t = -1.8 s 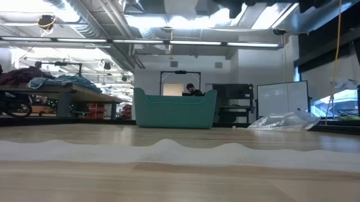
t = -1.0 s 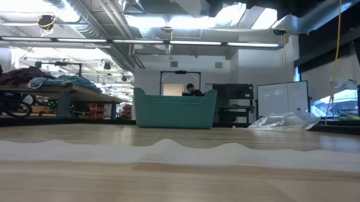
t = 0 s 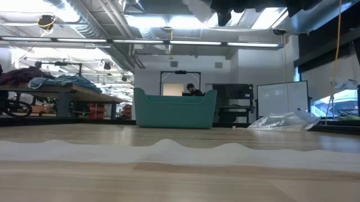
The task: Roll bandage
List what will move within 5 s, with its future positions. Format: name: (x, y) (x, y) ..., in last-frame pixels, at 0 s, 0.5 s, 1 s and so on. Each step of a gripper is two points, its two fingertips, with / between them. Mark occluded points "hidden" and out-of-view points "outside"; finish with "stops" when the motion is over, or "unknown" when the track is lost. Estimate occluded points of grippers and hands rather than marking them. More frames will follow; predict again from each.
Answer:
white bandage roll: (199, 6) (200, 4) hidden hidden hidden hidden hidden hidden (205, 21) (199, 28) hidden
robot's left gripper: outside outside outside outside outside outside outside (191, 2)/(191, 2) (194, 27)/(195, 25) (190, 32)/(191, 31) (187, 6)/(187, 3)
robot's right gripper: outside outside/(188, 4) outside outside outside outside outside (195, 9)/(200, 23) (199, 27)/(204, 38) (189, 25)/(195, 37) (224, 26)/(221, 35)

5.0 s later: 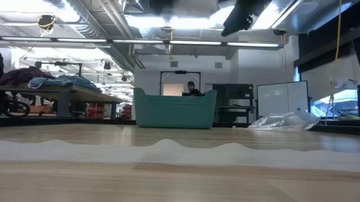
robot's left gripper: (187, 6)/(187, 3) outside outside outside outside outside outside outside outside outside outside
robot's right gripper: (224, 26)/(221, 35) outside outside outside outside outside outside/(208, 5) outside outside outside outside

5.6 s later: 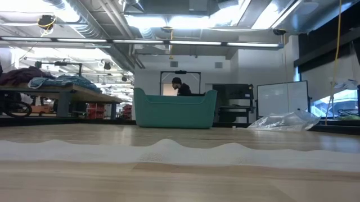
white bandage roll: hidden hidden hidden hidden hidden hidden hidden hidden (188, 105) (187, 115) (186, 123)
robot's left gripper: outside outside outside outside outside outside outside outside (157, 34)/(157, 33) (146, 75)/(146, 76) (146, 76)/(146, 77)
robot's right gripper: outside outside outside outside outside outside outside (200, 6)/(198, 7) (186, 89)/(185, 89) (185, 130)/(185, 128) (186, 121)/(185, 116)

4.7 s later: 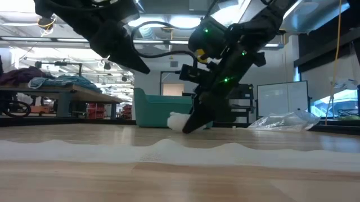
robot's left gripper: (146, 75)/(146, 76) (146, 76)/(146, 76) (162, 96)/(162, 96) (168, 116)/(168, 117) (168, 116)/(168, 118) (170, 117)/(170, 118) (170, 123)/(170, 125) (170, 122)/(171, 124) (170, 122)/(171, 124) (175, 115)/(175, 117) (174, 127)/(174, 129)
robot's right gripper: (184, 134)/(184, 131) (201, 105)/(198, 102) (215, 110)/(210, 109) (199, 108)/(197, 108) (191, 123)/(191, 123) (190, 122)/(190, 122) (190, 111)/(190, 111) (192, 113)/(192, 113) (192, 123)/(189, 120) (188, 119)/(187, 118) (189, 119)/(187, 118)

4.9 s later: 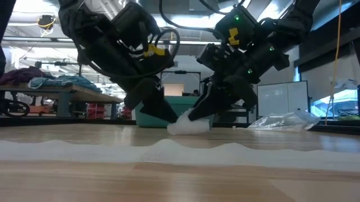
robot's left gripper: (174, 126)/(175, 129) (174, 127)/(174, 129) (174, 127)/(174, 129) (174, 127)/(174, 130) (174, 127)/(174, 130) (181, 103)/(181, 105) (175, 122)/(175, 125) (174, 109)/(175, 111) (177, 110)/(178, 113) (163, 128)/(163, 132) (180, 101)/(181, 103)
robot's right gripper: (189, 119)/(187, 118) (190, 117)/(188, 115) (186, 114)/(186, 114) (184, 103)/(183, 103) (188, 118)/(188, 118) (190, 120)/(190, 120) (190, 121)/(190, 120) (192, 122)/(192, 122) stops

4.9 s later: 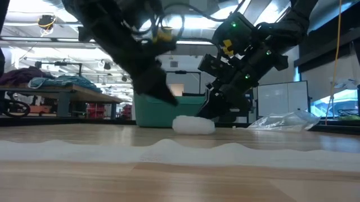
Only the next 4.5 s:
robot's left gripper: (174, 105)/(175, 108) (181, 122)/(181, 125) (180, 124)/(181, 127) (180, 125)/(180, 127) (184, 89)/(184, 89) (192, 129)/(192, 131) (187, 93)/(187, 95) (61, 50)/(55, 41) outside outside
robot's right gripper: (193, 123)/(193, 123) (194, 125)/(194, 123) (201, 95)/(200, 94) (195, 81)/(195, 85) (196, 79)/(195, 84) (210, 81)/(206, 87) (216, 88)/(211, 91) (265, 60)/(252, 72) (247, 20)/(235, 40) outside

